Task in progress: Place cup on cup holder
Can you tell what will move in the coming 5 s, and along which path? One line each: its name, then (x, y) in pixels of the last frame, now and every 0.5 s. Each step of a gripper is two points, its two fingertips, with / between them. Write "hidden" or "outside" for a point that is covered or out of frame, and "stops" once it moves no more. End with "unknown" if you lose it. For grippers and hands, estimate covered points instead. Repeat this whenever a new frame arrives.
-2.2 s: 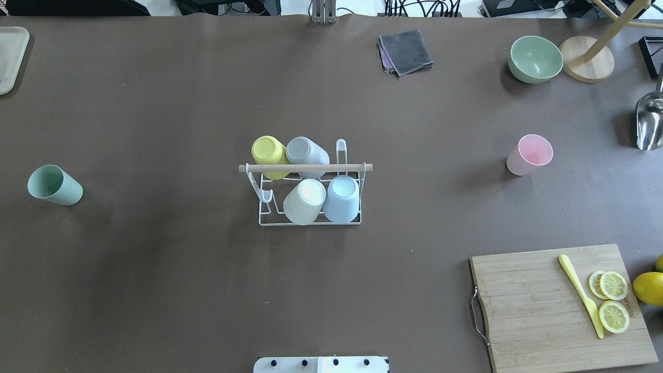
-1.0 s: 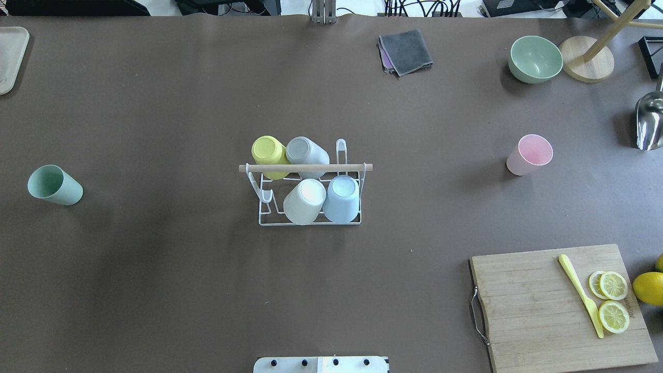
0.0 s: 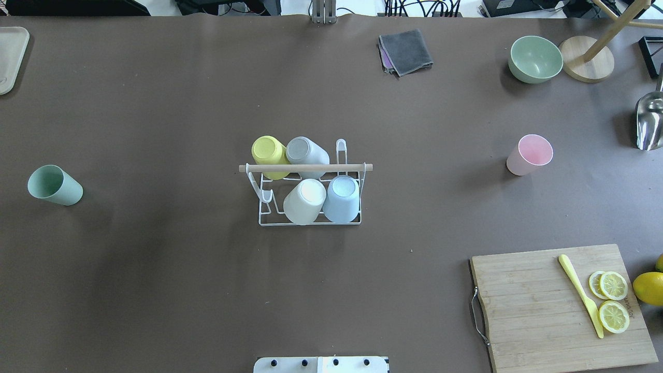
robot's left gripper: outside outside outside outside outside outside outside outside outside outside/(17, 115) outside/(39, 131)
robot's right gripper: outside outside (640, 143)/outside (598, 146)/(628, 120) (558, 129)/(585, 103) (516, 134)/(540, 108) (500, 144)/(516, 115) (499, 161)/(507, 129) (495, 168)/(499, 136) (499, 173)/(501, 140) (500, 175)/(501, 142)

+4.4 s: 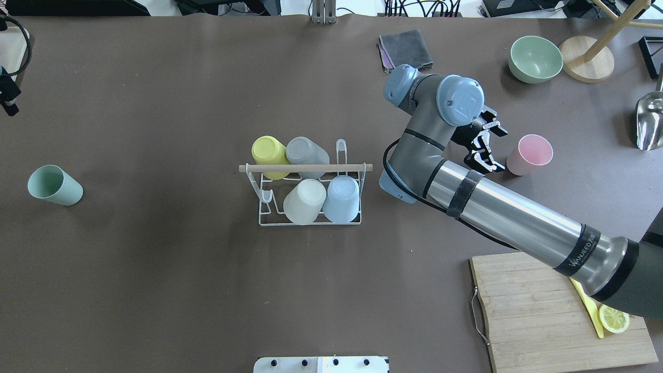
robot's left gripper: outside/(10, 112) outside/(31, 125) (12, 138)/(51, 147) (24, 142)/(61, 150) (37, 142)/(73, 147) (48, 154)/(83, 160) (53, 167)/(86, 174) (43, 173)/(75, 182) (48, 176)/(80, 186) (51, 179)/(82, 190) (45, 183)/(75, 195)
robot's right gripper: (498, 171)/(501, 139) (499, 175)/(501, 143) (503, 175)/(503, 142) (508, 178)/(508, 145) (513, 176)/(512, 144) (519, 173)/(517, 141) (523, 173)/(521, 142) (528, 175)/(526, 144) (532, 175)/(530, 143) (538, 175)/(536, 143) (541, 175)/(539, 144)

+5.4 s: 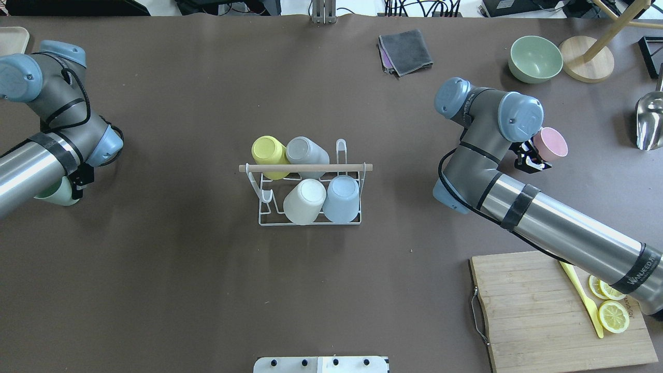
mint green cup: (56, 185) (55, 186) (55, 187) (50, 187) (34, 171) (14, 143) (13, 136) (21, 134) (44, 129) (85, 121) (125, 112)
pink cup: (545, 146) (558, 133) (571, 119) hidden hidden (512, 99) (499, 94) (493, 88) (491, 83) (487, 75) (483, 67)
robot's left gripper: (44, 185)/(75, 198) (46, 187)/(76, 199) (48, 190)/(75, 201) (45, 192)/(68, 201) (28, 176)/(51, 186) (9, 148)/(34, 159) (9, 136)/(38, 147) (16, 134)/(44, 146) (46, 120)/(71, 134) (108, 113)/(130, 127) (147, 95)/(168, 109)
robot's right gripper: (544, 168)/(543, 143) (553, 160)/(553, 134) (563, 144)/(564, 118) (569, 134)/(571, 109) (542, 126)/(540, 101) (512, 121)/(505, 96) (497, 118)/(490, 93) (489, 109)/(482, 83) (484, 106)/(477, 79) (481, 101)/(476, 74) (470, 84)/(471, 56)

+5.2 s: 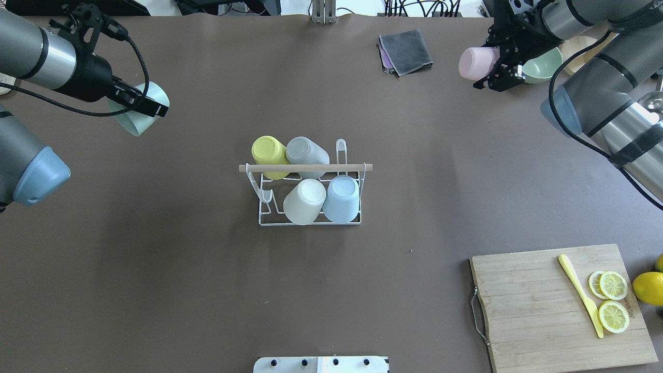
mint green cup: (139, 109) (180, 92) (220, 115) (236, 140) (244, 152) (249, 159) (256, 165) (266, 164) (270, 171) (265, 179) (261, 182)
pink cup: (482, 64) (465, 26) (451, 13) (441, 9) (417, 29) (389, 57) (367, 80) (361, 91) (350, 104) stops
robot's left gripper: (153, 87)/(173, 103) (182, 76)/(200, 94) (233, 105)/(253, 125) (243, 129)/(267, 155) (232, 148)/(258, 171) (244, 145)/(270, 167) (255, 147)/(281, 169) (264, 147)/(290, 169) (265, 153)/(291, 176) (263, 163)/(288, 185) (257, 166)/(282, 188)
robot's right gripper: (465, 77)/(468, 48) (448, 52)/(458, 22) (425, 36)/(439, 7) (413, 30)/(430, 1) (377, 49)/(395, 22) (353, 78)/(371, 51) (341, 92)/(356, 67) (334, 110)/(349, 85) (326, 117)/(341, 92) stops

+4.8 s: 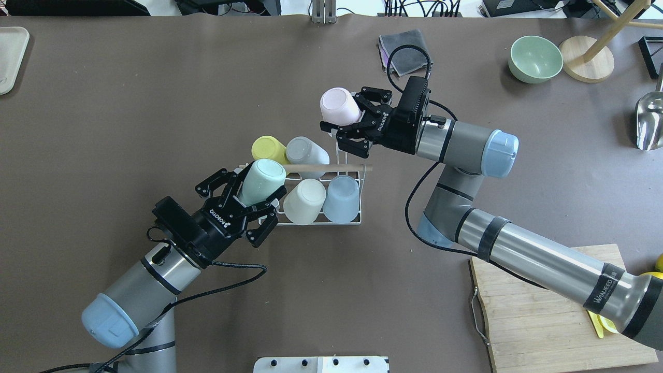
mint green cup: (261, 182) (260, 181) (263, 181) (265, 182) (266, 182) (264, 182) (262, 183) (264, 193) (267, 206) stops
pink cup: (342, 111) (352, 104) (350, 114) (347, 119) (343, 121) (339, 127) (336, 131) (334, 130) (333, 130) (338, 146) (341, 154)
robot's left gripper: (258, 166)/(283, 188) (257, 164)/(282, 186) (259, 164)/(284, 186) (262, 165)/(287, 187) (262, 165)/(287, 186) (260, 164)/(285, 185) (258, 166)/(283, 187) (251, 165)/(283, 192) (247, 159)/(281, 188) (238, 134)/(275, 165) (232, 98)/(271, 132)
robot's right gripper: (320, 124)/(333, 98) (333, 120)/(342, 92) (333, 135)/(337, 105) (330, 140)/(333, 110) (326, 142)/(329, 112) (320, 148)/(323, 119) (320, 151)/(323, 123) (319, 151)/(322, 122) (318, 150)/(321, 122) (321, 154)/(325, 117) (326, 146)/(331, 110)

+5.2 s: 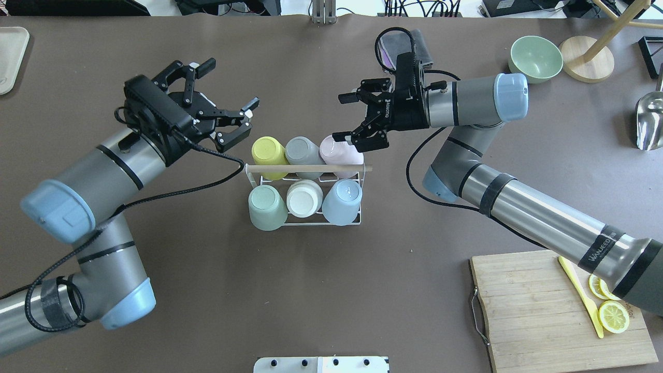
robot's left gripper: (220, 71)/(259, 107) (170, 35)/(209, 72) (79, 50)/(119, 83) outside/(31, 88) outside outside outside outside outside outside outside
robot's right gripper: (331, 138)/(336, 102) (335, 116)/(346, 86) (350, 102)/(369, 80) (384, 100)/(411, 85) (445, 114)/(478, 101) (512, 141)/(548, 127) (595, 164)/(633, 154) outside outside outside outside

